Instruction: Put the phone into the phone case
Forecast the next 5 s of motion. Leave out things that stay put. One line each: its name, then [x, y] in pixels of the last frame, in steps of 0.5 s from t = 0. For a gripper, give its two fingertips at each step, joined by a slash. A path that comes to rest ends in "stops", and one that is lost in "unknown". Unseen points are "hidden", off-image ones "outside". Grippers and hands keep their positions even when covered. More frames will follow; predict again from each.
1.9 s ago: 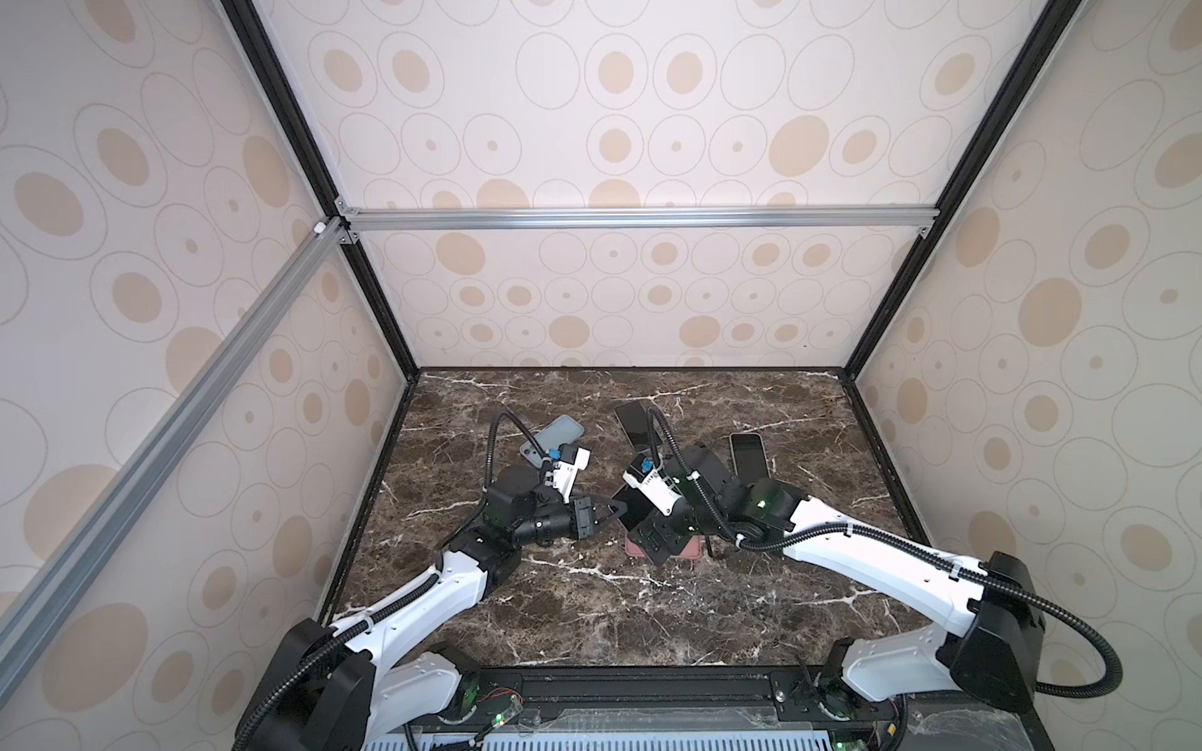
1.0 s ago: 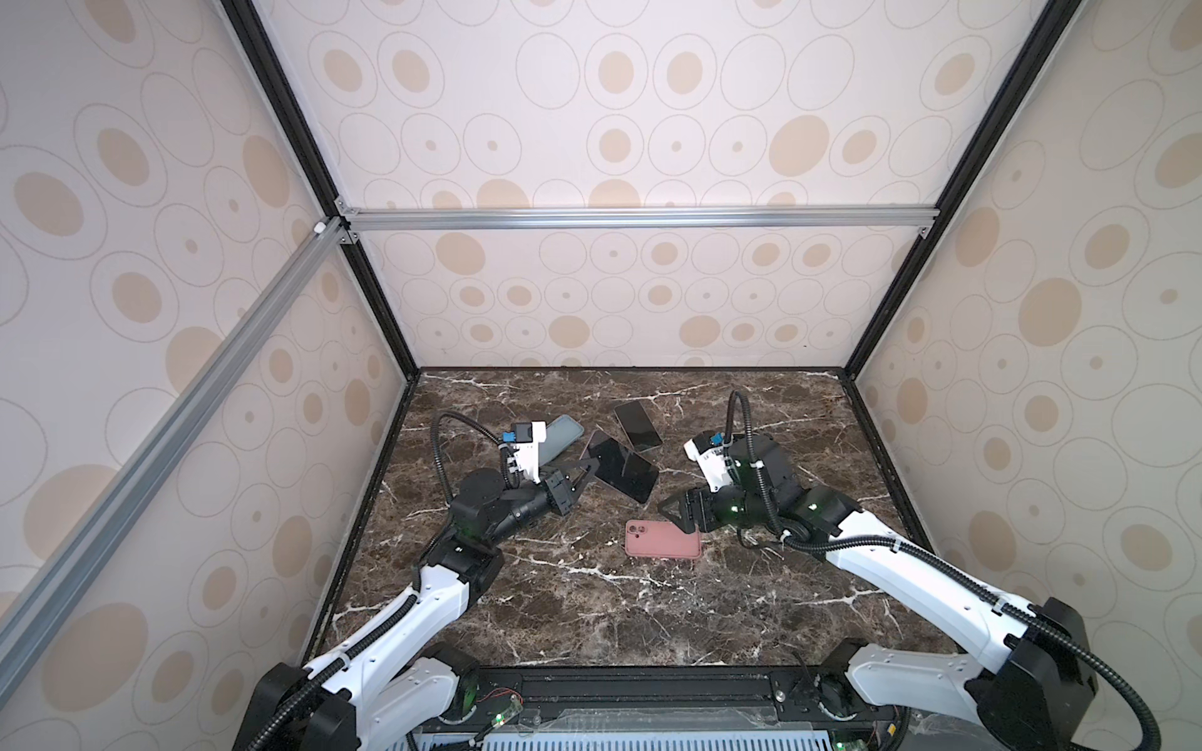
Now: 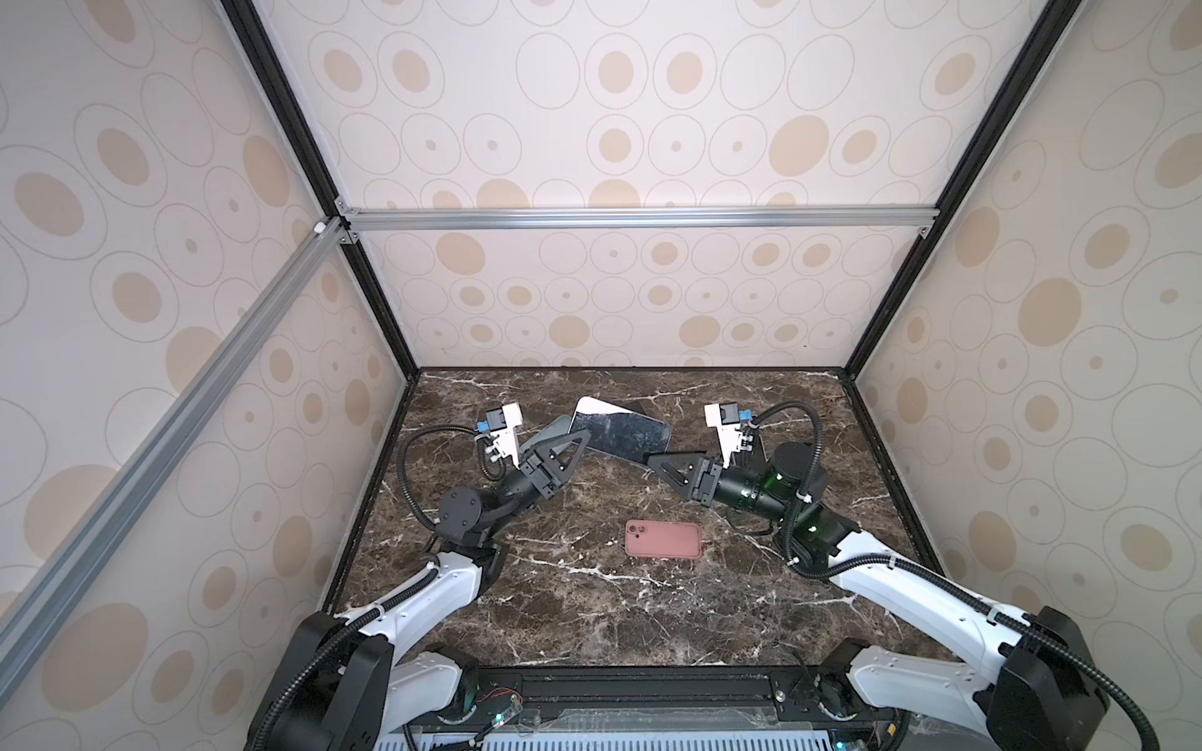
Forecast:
black smartphone: [622, 432] [622, 430] [622, 432] [641, 441] [660, 449] [679, 477] [679, 500] [677, 523] [673, 528] stops
robot's left gripper: [588, 434]/[588, 434] [586, 432]/[586, 432] [585, 434]/[585, 434] [585, 441]/[582, 442] [574, 455]/[591, 453] [571, 493]/[594, 487] [573, 514]/[600, 508] [599, 527]/[621, 524] [612, 533]/[629, 531] [620, 546]/[632, 545] [626, 549]/[636, 548]
robot's right gripper: [651, 461]/[656, 457] [648, 452]/[650, 450] [648, 447]/[648, 446] [652, 453]/[652, 452] [684, 457]/[685, 457] [696, 479]/[698, 479] [698, 509]/[699, 509] [692, 524]/[694, 525] [688, 525]/[689, 525] stops

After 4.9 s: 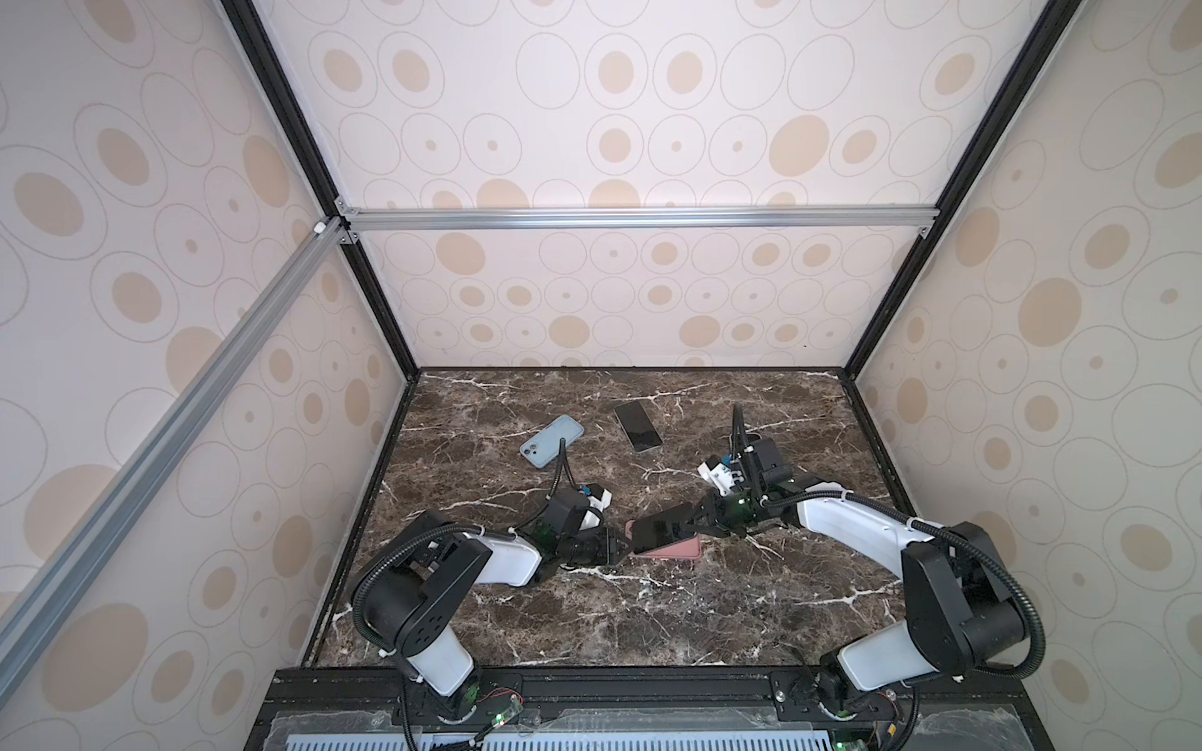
robot's right gripper: [683, 526]/[684, 526] [680, 526]/[681, 527] [680, 528]/[681, 529] [682, 531]/[685, 532] [685, 534]/[691, 536] [687, 539]/[695, 541] [693, 546]/[705, 549] stops

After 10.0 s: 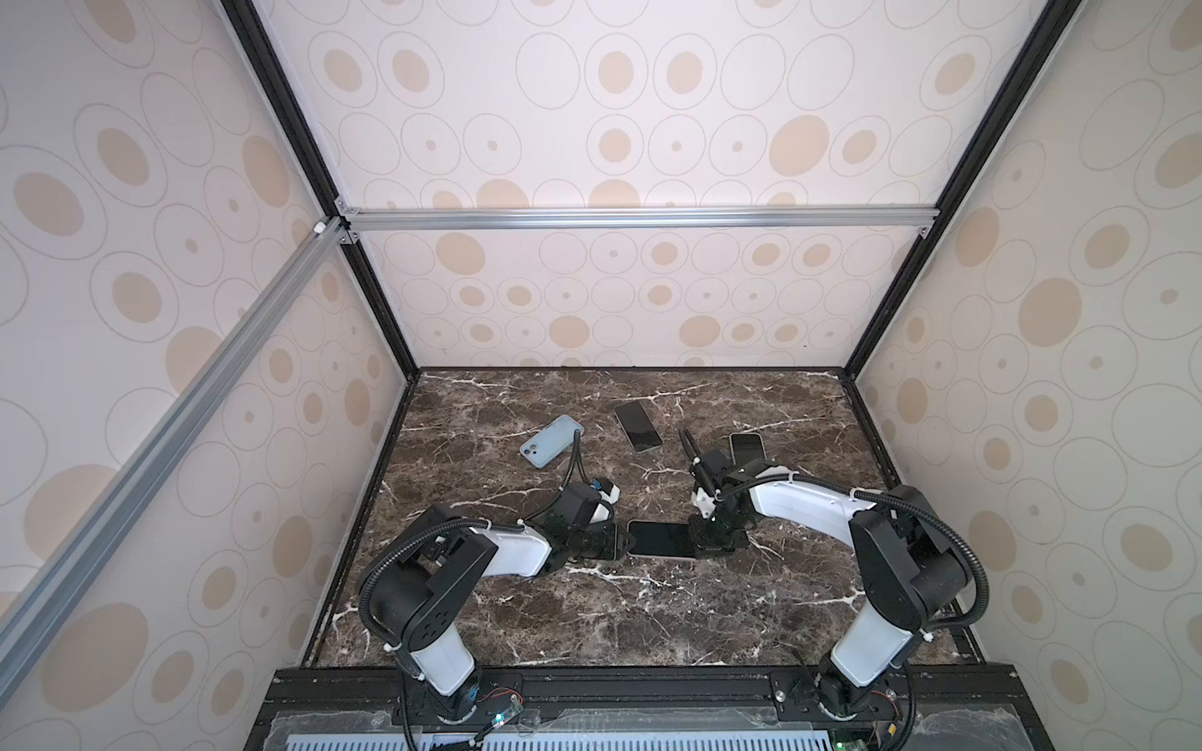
robot's right gripper: [698, 556]/[703, 556] [703, 544]/[712, 543] [704, 528]/[708, 528] [699, 526]/[703, 526] stops

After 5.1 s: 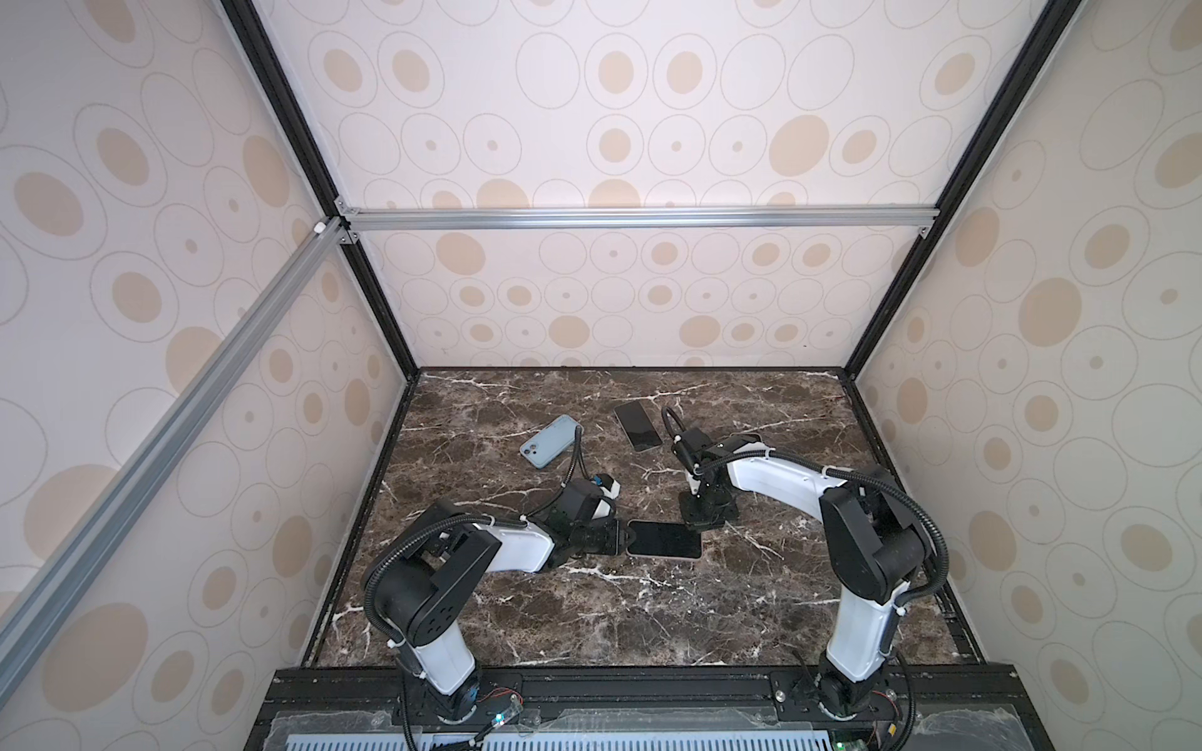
robot's right gripper: [698, 535]/[701, 535] [697, 535]/[700, 535] [697, 536]/[700, 535] [697, 535]/[700, 535] [693, 530]/[700, 530] [690, 531]/[705, 532] [685, 539]/[696, 540] [680, 553]/[689, 554] [687, 541]/[696, 541] stops

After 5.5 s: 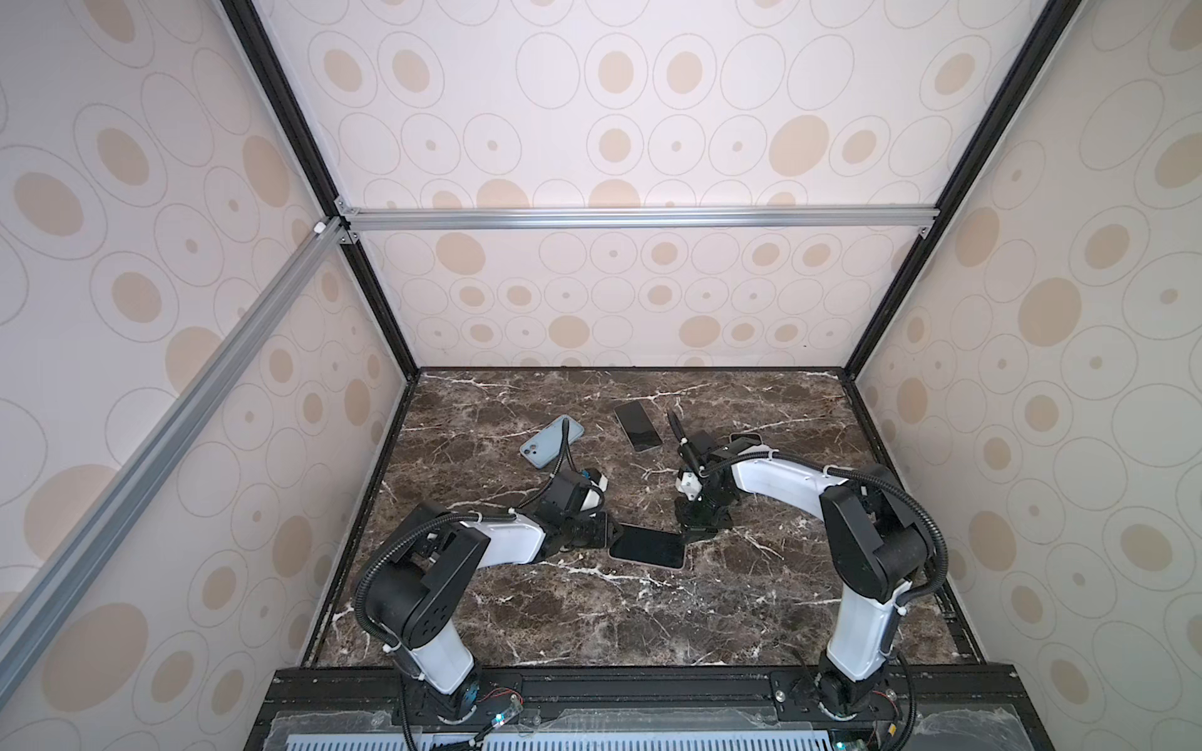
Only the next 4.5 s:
robot's left gripper: [616, 533]/[624, 533] [616, 534]/[624, 533] [616, 533]/[624, 533] [616, 533]/[624, 533] [611, 535]/[619, 535] [594, 529]/[606, 528] [565, 522]/[590, 518] [541, 528]/[581, 521] stops
robot's right gripper: [683, 546]/[686, 546] [683, 547]/[686, 547] [684, 548]/[686, 548] [682, 548]/[687, 548] [673, 546]/[685, 543] [659, 551]/[685, 534] [653, 555]/[676, 522] [641, 563]/[659, 526] stops

